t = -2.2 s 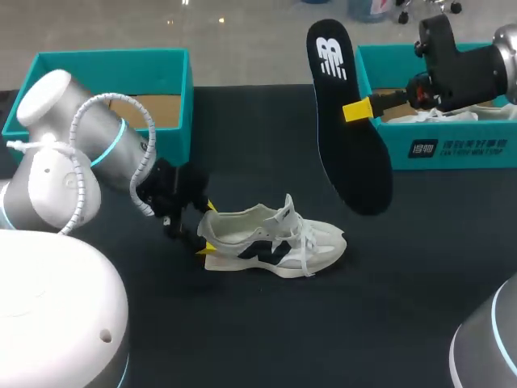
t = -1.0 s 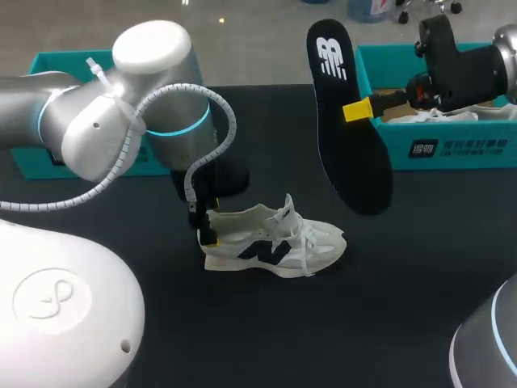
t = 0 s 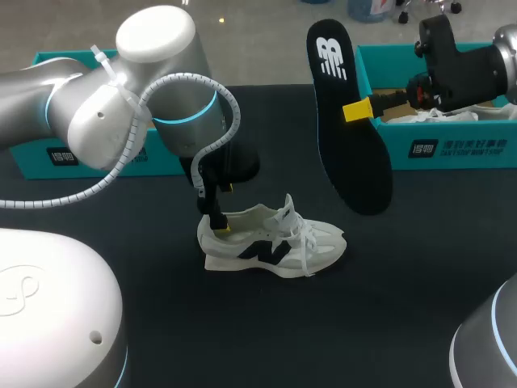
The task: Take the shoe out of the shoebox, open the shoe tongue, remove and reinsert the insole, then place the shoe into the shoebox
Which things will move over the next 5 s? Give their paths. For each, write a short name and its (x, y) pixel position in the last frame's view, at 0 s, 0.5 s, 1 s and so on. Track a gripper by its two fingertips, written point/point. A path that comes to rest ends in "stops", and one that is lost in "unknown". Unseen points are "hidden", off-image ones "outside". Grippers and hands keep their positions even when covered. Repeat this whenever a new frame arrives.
white sneaker: (271, 242) (271, 242) (271, 242) (271, 241) (270, 238) (269, 236) (266, 231) (259, 222) (262, 218) (270, 219) (274, 225)
left gripper: (230, 231)/(233, 192) (242, 224)/(245, 190) (256, 220)/(262, 197) (263, 224)/(271, 207) (262, 218)/(270, 205) (261, 212)/(268, 203) (261, 205)/(268, 199) (263, 195)/(270, 194) (269, 194)/(275, 194) (278, 196)/(285, 197) (284, 203)/(292, 206)

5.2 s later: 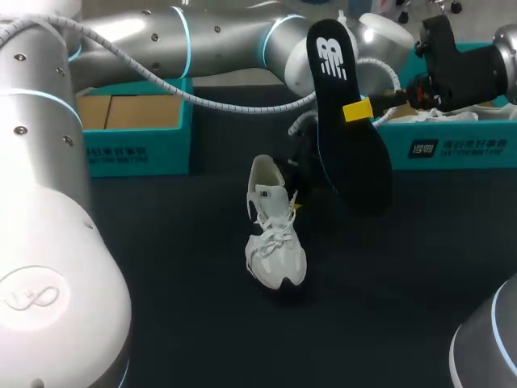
black and blue insole: (347, 123) (347, 123) (347, 123) (347, 123) (347, 123) (350, 115) (358, 87) (350, 64) (337, 52) (324, 40) (312, 32)
left gripper: (287, 206)/(294, 209) (282, 195)/(305, 199) (276, 183)/(317, 189) (262, 165)/(307, 163) (244, 152)/(293, 143) (248, 142)/(294, 121) (255, 105)/(292, 67) (265, 91)/(293, 44) (271, 82)/(293, 38) (278, 74)/(292, 31) (284, 67)/(292, 27)
right gripper: (344, 114)/(346, 117) (344, 114)/(346, 117) (344, 114)/(346, 117) (344, 114)/(346, 117) (344, 114)/(346, 117) (347, 105)/(349, 108) (354, 71)/(356, 76) (348, 44)/(350, 50) (336, 33)/(338, 40) (324, 23)/(326, 30) (313, 16)/(314, 24)

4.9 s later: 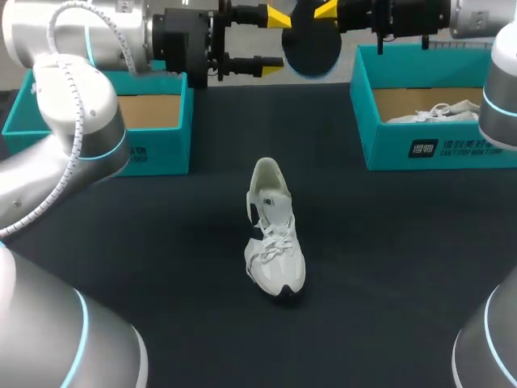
black and blue insole: (313, 31) (306, 37) (298, 44) (291, 47) (284, 49) (280, 52) (277, 53) (273, 55) (269, 51) (268, 42) (261, 32)
left gripper: (284, 68)/(292, 26) (287, 61)/(293, 34) (290, 55)/(294, 41) (287, 53)/(290, 46) (281, 55)/(284, 48) (278, 56)/(280, 48) (274, 57)/(277, 49) (272, 59)/(274, 50) (269, 58)/(270, 45) (266, 48)/(264, 38) (261, 37)/(261, 33)
right gripper: (314, 15)/(316, 23) (306, 20)/(308, 28) (298, 25)/(300, 33) (311, 20)/(313, 44) (337, 7)/(340, 58) (355, 12)/(359, 60) (374, 25)/(374, 72) (394, 25)/(390, 73) (392, 20)/(389, 70) stops

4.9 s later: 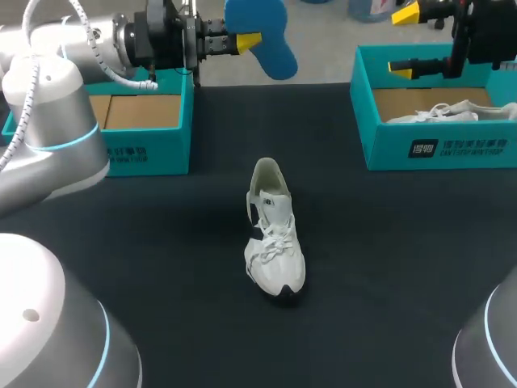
black and blue insole: (262, 31) (260, 37) (262, 51) (262, 60) (266, 69) (274, 72) (282, 72) (284, 77) (286, 78) stops
left gripper: (262, 38)/(262, 33) (258, 35)/(257, 32) (259, 38)/(259, 39) (258, 41)/(256, 45) (263, 49)/(261, 55) (271, 53)/(269, 60) (280, 52)/(278, 59) (282, 57)/(280, 64) (284, 57)/(281, 65) stops
right gripper: (392, 20)/(389, 70) (392, 20)/(389, 70) (392, 20)/(389, 70) (392, 20)/(389, 70) (391, 22)/(389, 70) (374, 12)/(387, 51) (349, 9)/(383, 32) (331, 19)/(384, 28) (307, 32)/(364, 35) (283, 44)/(344, 41) (266, 51)/(329, 47)

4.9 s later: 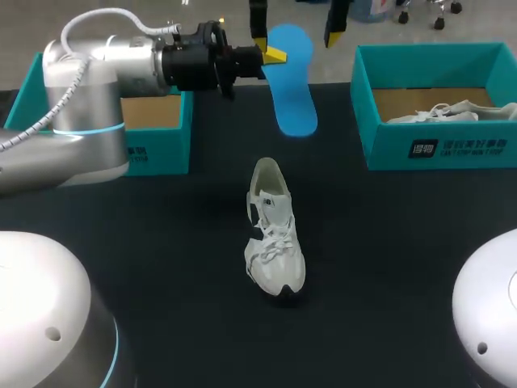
black and blue insole: (289, 79) (288, 80) (286, 81) (286, 82) (284, 79) (279, 75) (274, 73) (270, 71) (266, 63) (264, 55) (263, 48)
left gripper: (287, 58)/(284, 65) (285, 59)/(283, 66) (284, 60)/(282, 68) (284, 61)/(281, 68) (281, 57)/(278, 64) (276, 53)/(274, 60) (272, 52)/(270, 59) (268, 51)/(266, 57) (264, 47)/(262, 51) (262, 48)/(261, 48) (263, 51)/(262, 47)
right gripper: (263, 53)/(328, 47) (274, 42)/(334, 47) (285, 31)/(341, 48) (295, 24)/(341, 54) (309, 27)/(344, 65) (319, 28)/(345, 70) (325, 27)/(340, 72) (331, 26)/(335, 73) stops

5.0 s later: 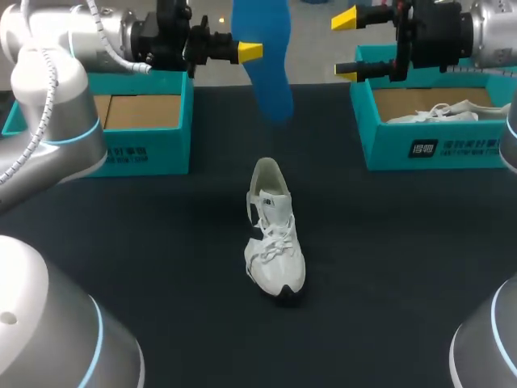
black and blue insole: (263, 48) (260, 48) (260, 49) (260, 54) (261, 59) (264, 57) (272, 51) (285, 48) (291, 48) stops
left gripper: (263, 51)/(262, 47) (259, 58)/(259, 51) (261, 60)/(260, 49) (261, 58)/(260, 56) (261, 57)/(259, 62) (264, 55)/(262, 61) (271, 51)/(270, 57) (284, 49)/(283, 55) (291, 47)/(289, 54) (291, 46)/(289, 57) (285, 44)/(284, 70)
right gripper: (331, 26)/(335, 73) (331, 26)/(335, 73) (331, 26)/(335, 73) (331, 26)/(335, 73) (331, 26)/(335, 73) (331, 26)/(335, 73) (324, 30)/(328, 77) (304, 32)/(311, 75) (295, 42)/(300, 69) (296, 52)/(298, 59) (297, 53)/(299, 60)

